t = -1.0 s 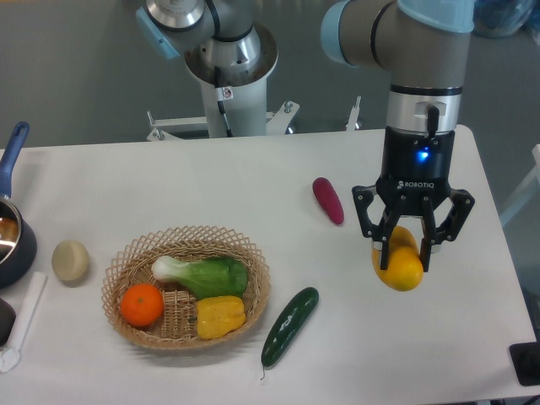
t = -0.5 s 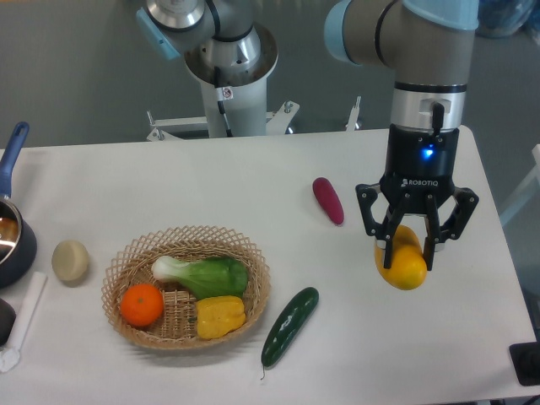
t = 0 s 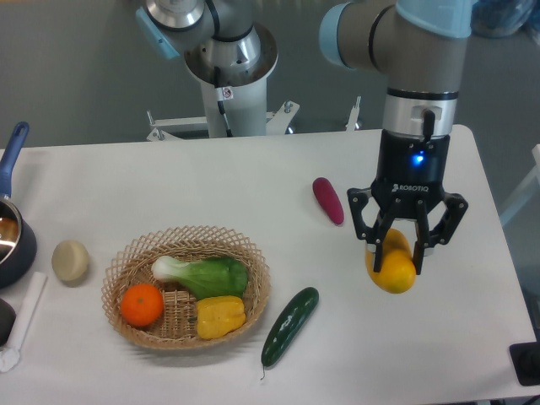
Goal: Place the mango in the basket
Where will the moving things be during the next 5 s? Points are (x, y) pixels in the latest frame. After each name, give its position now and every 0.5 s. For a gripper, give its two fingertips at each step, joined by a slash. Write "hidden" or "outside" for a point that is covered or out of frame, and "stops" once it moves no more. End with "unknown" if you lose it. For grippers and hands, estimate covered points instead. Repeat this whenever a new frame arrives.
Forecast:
yellow mango: (391, 261) (351, 276) (298, 289) (245, 278) (218, 257) (211, 258) (210, 261) (215, 266) (226, 270) (240, 279) (247, 282)
gripper: (416, 269)/(389, 268) (383, 287)/(358, 285) (317, 303)/(294, 300) (262, 293)/(241, 288) (232, 266)/(214, 260) (228, 271)/(213, 261) (226, 276)/(210, 266) (231, 280)/(214, 268) (250, 281)/(231, 270) (256, 288)/(233, 275) (272, 294)/(229, 270)

